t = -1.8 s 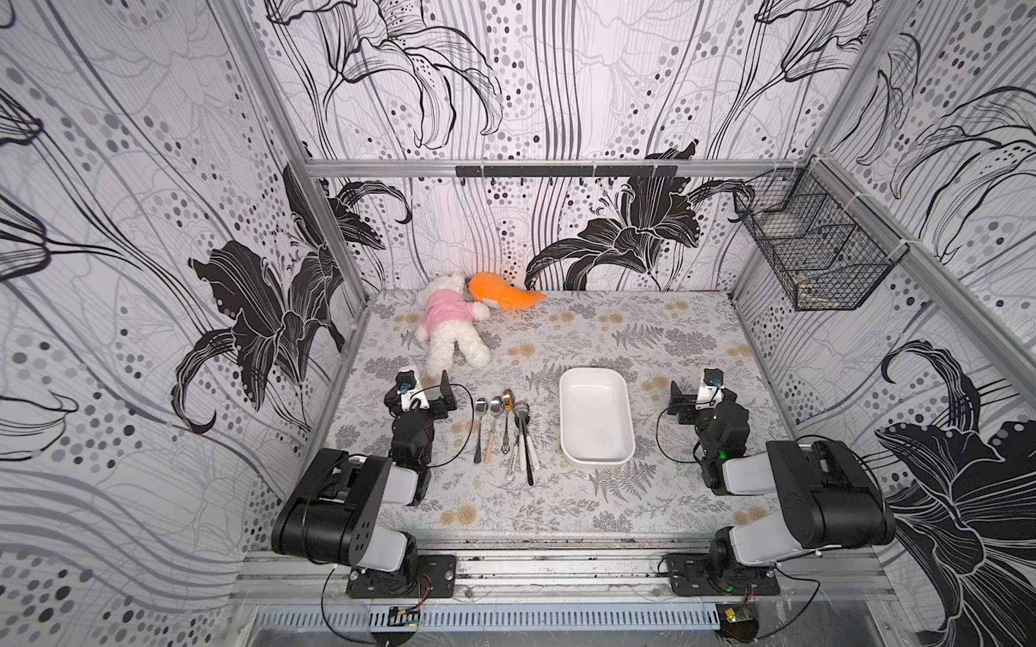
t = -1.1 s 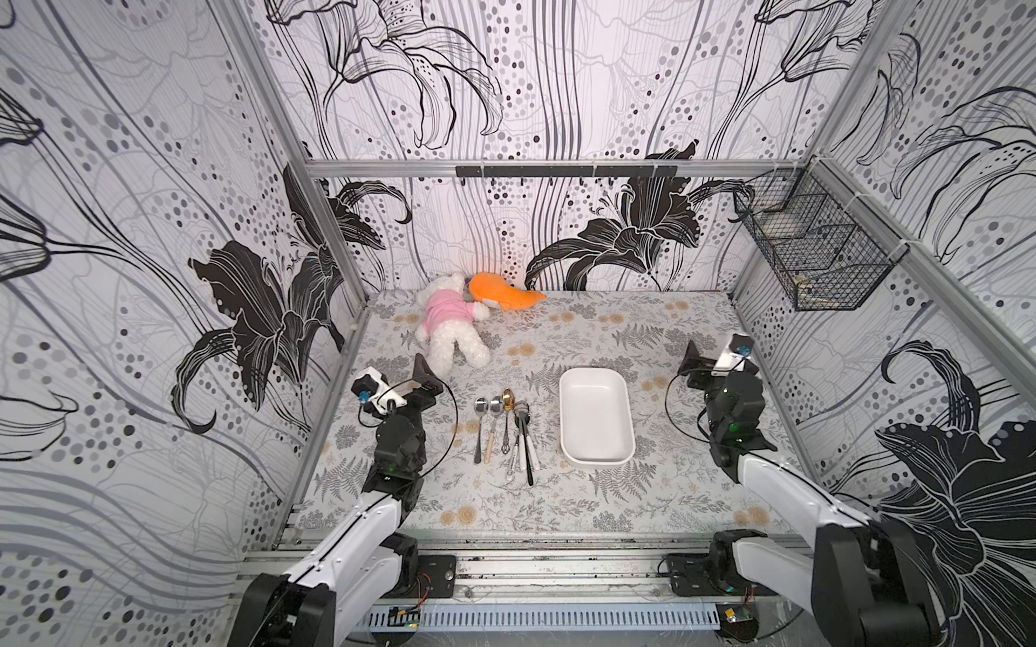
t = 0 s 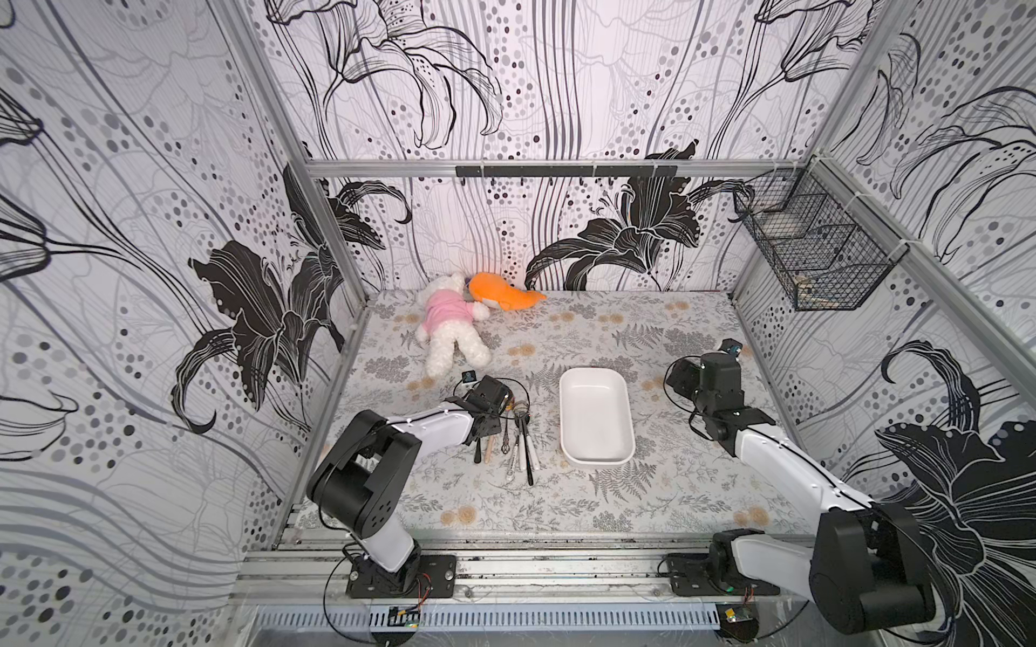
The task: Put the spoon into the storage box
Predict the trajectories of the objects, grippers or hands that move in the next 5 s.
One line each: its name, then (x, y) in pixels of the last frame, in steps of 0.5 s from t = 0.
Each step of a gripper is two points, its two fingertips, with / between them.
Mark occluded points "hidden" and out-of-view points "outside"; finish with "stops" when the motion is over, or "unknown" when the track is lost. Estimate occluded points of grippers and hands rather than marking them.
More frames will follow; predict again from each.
small dark-handled steel spoon: (479, 427) (481, 427) (479, 419) (481, 412) (540, 409) (599, 406) (586, 412) (571, 411) stops
robot's left gripper: (469, 423)/(486, 420) (478, 421)/(479, 421) (474, 417)/(476, 416) (477, 409)/(478, 409) (567, 371)/(569, 371) (590, 397)/(591, 397) (574, 400)/(575, 400) (563, 398)/(564, 398) (561, 399)/(566, 400) (553, 376)/(569, 378) (439, 398)/(461, 389)
robot's right gripper: (675, 365)/(706, 380) (675, 366)/(705, 381) (674, 366)/(704, 382) (674, 367)/(704, 382) (675, 368)/(704, 383) (677, 368)/(707, 384) (676, 370)/(706, 386) (675, 371)/(705, 387) (675, 372)/(704, 388) (675, 372)/(705, 388) (585, 352)/(613, 353)

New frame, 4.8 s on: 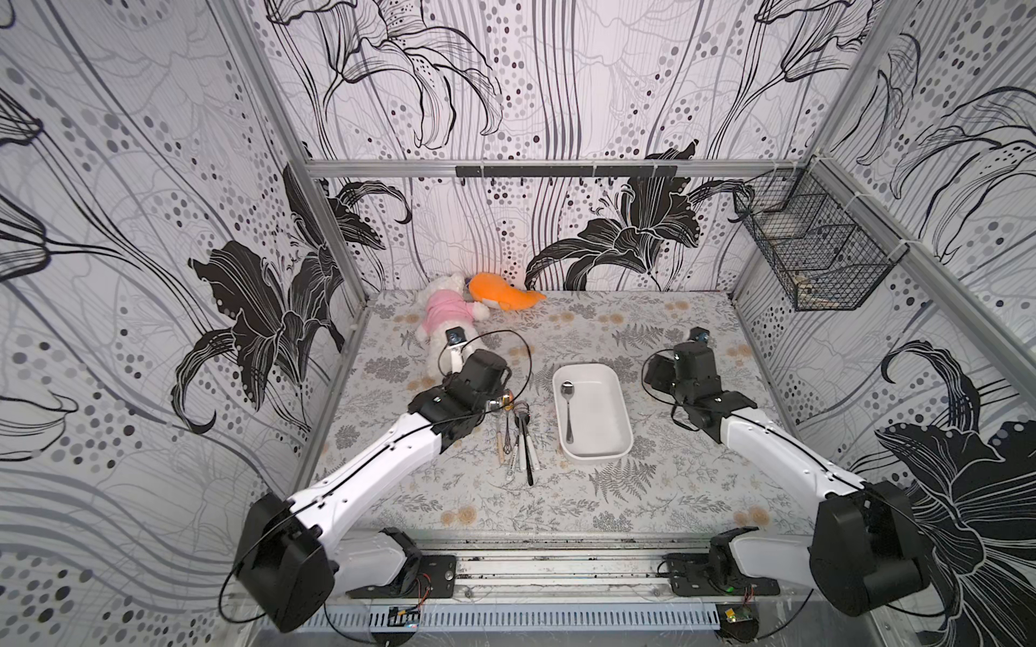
wooden-handled spoon: (497, 425) (497, 425) (497, 425) (497, 425) (497, 425) (497, 425) (506, 411) (553, 407) (585, 407) stops
robot's left gripper: (471, 373)/(491, 367) (425, 402)/(447, 392) (395, 407)/(418, 395) (398, 407)/(422, 395) (399, 407)/(423, 395) (399, 407)/(423, 395) (399, 407)/(423, 395) (415, 409)/(439, 399) (425, 409)/(449, 400) (427, 410)/(451, 401) (447, 409)/(470, 402)
robot's right gripper: (651, 362)/(680, 372) (500, 408)/(524, 398) (487, 431)/(502, 424) (490, 445)/(505, 439) (496, 445)/(505, 441) (497, 441)/(500, 439) (497, 426)/(500, 424) (575, 402)/(579, 401) (589, 422)/(592, 422) (584, 421)/(587, 421) (578, 415)/(590, 414)

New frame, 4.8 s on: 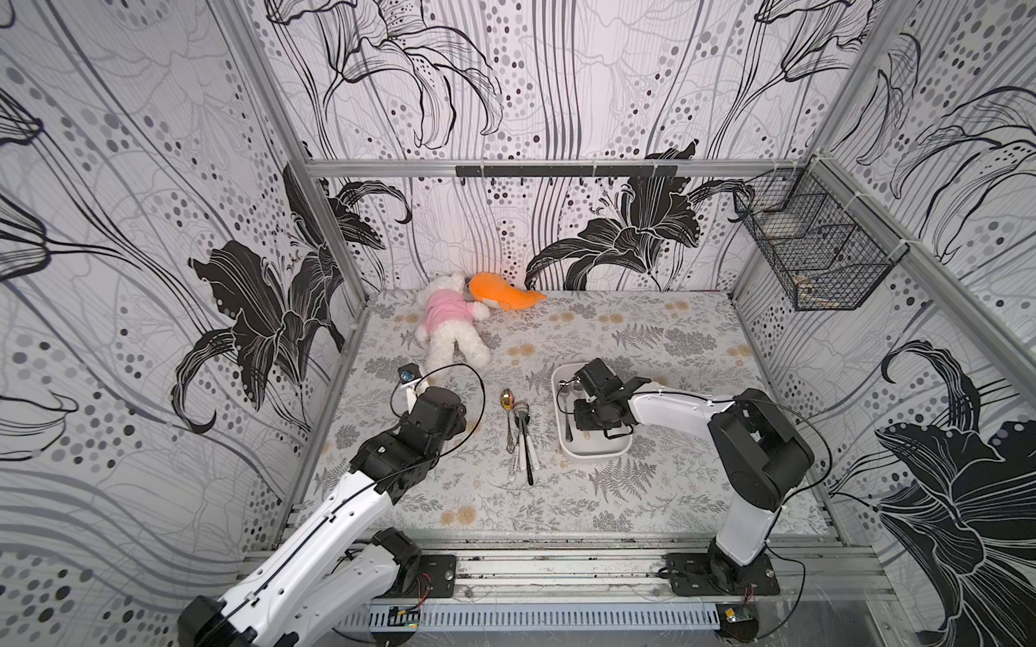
gold spoon: (508, 419) (508, 419) (508, 419) (508, 419) (506, 416) (508, 411) (521, 403) (591, 399) (601, 405) stops
robot's left gripper: (430, 409)/(455, 401) (479, 420)/(500, 416) (499, 416)/(514, 414) (502, 419)/(510, 418) (501, 413)/(502, 413) (495, 409)/(497, 409) (521, 395)/(522, 395) (594, 385)/(595, 385) (593, 398)/(594, 398) stops
robot's right gripper: (579, 420)/(588, 420) (594, 388)/(607, 387) (619, 385)/(632, 385) (620, 385)/(633, 386) (620, 385)/(633, 386) (623, 386)/(635, 387) (629, 386)/(642, 387) (665, 385)/(677, 390) stops

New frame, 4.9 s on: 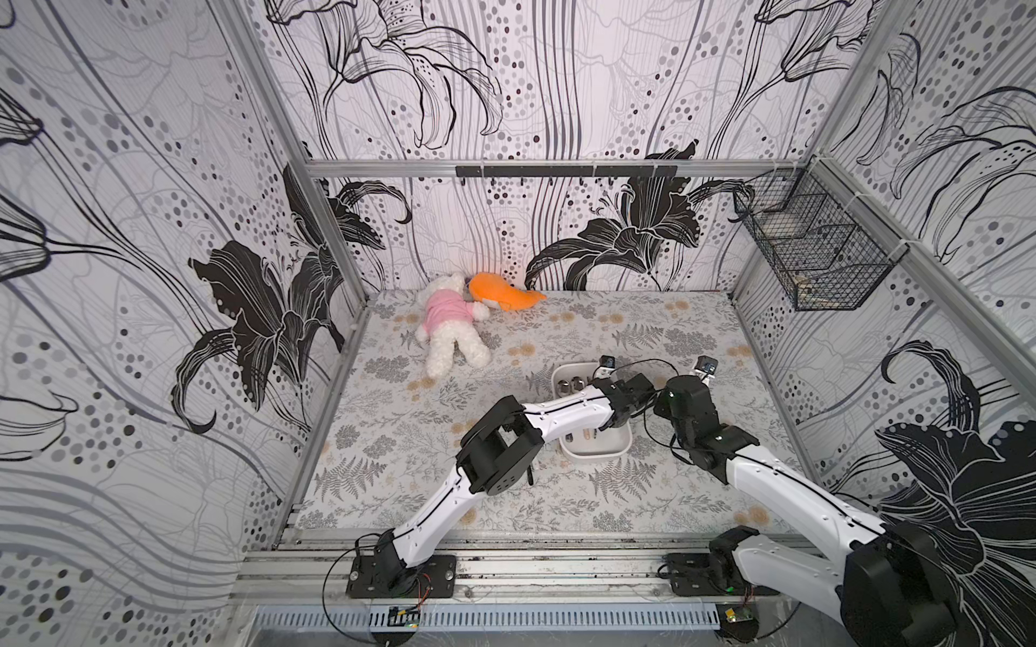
slim silver spoon: hidden hidden hidden (516, 440) (516, 440) (516, 440) (516, 440) (517, 440) (520, 440) (521, 439) (527, 420)
robot's left gripper: (588, 399)/(589, 400) (588, 399)/(592, 399) (589, 400)/(595, 401) (573, 375)/(586, 375) (483, 381)/(503, 376) (449, 387)/(474, 379) (427, 402)/(454, 394) stops
robot's right gripper: (668, 387)/(680, 391) (668, 387)/(681, 391) (668, 387)/(680, 391) (667, 387)/(680, 392) (643, 381)/(657, 384) (556, 388)/(570, 385) (514, 422)/(527, 417) (521, 430)/(529, 427) (532, 444)/(540, 441) stops

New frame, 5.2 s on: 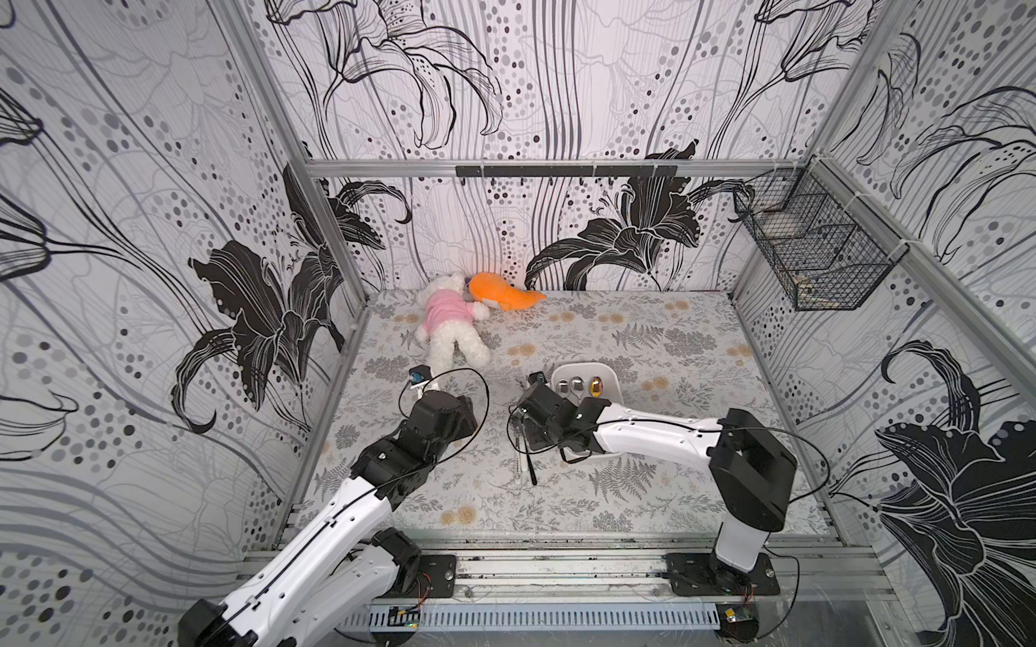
slim silver spoon: (529, 411) (560, 388) (561, 398) (560, 400) (557, 400) (564, 399) (586, 400) (591, 412) stops
robot's left gripper: (446, 409)/(470, 402) (507, 401)/(523, 399) (553, 405)/(564, 407) (557, 403)/(567, 406) (561, 403)/(563, 403) (558, 394)/(561, 394) (592, 382)/(597, 382) (588, 401)/(593, 401) (588, 402)/(593, 402) (585, 401)/(592, 401) (574, 395)/(585, 395)
robot's right gripper: (535, 427)/(540, 426) (562, 408)/(566, 406) (559, 412)/(562, 410) (556, 417)/(559, 415) (555, 418)/(557, 416) (573, 401)/(583, 395) (652, 395)/(667, 400) (659, 395)/(674, 401) stops

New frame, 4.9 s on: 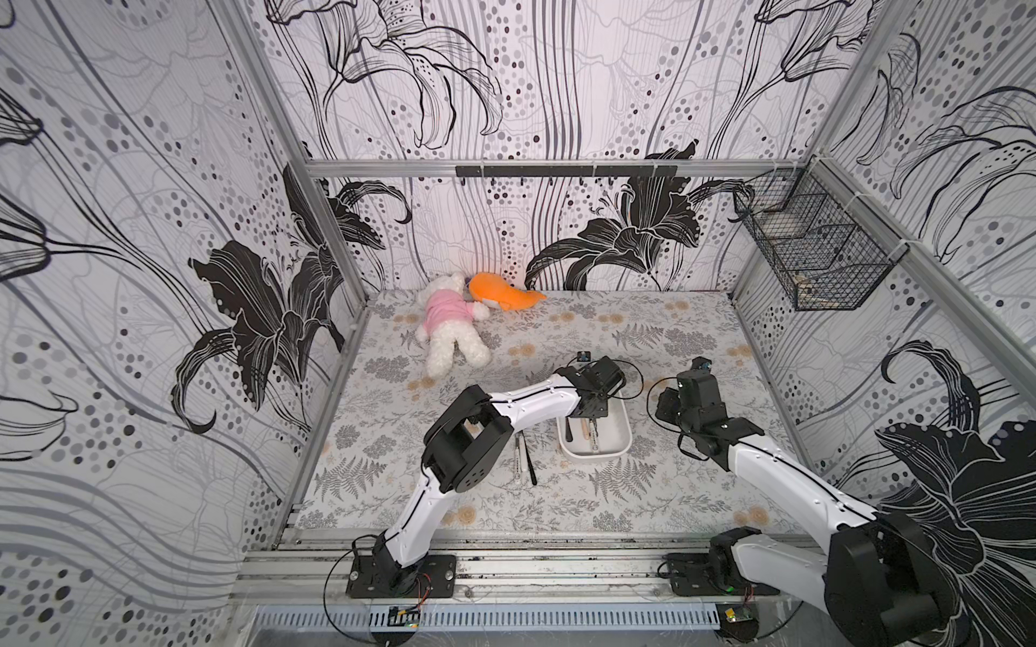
large silver spoon: (518, 435) (518, 435) (518, 435) (518, 435) (518, 435) (518, 435) hidden hidden (539, 404) (555, 391) (559, 388)
robot's left gripper: (579, 402)/(588, 402) (509, 365)/(526, 361) (433, 386)/(456, 378) (427, 398)/(450, 390) (426, 398)/(450, 390) (428, 398)/(451, 390) (429, 398)/(453, 390) (434, 400)/(457, 393) (479, 410)/(498, 405) (524, 406)/(538, 405) (551, 396)/(565, 396)
robot's right gripper: (660, 397)/(675, 402) (647, 387)/(662, 390) (526, 417)/(539, 413) (514, 439)/(527, 435) (515, 447)/(524, 444) (520, 451)/(528, 448) (521, 460)/(529, 457) (525, 456)/(529, 454) (535, 432)/(539, 430) (557, 411)/(560, 409) (557, 413)/(561, 411)

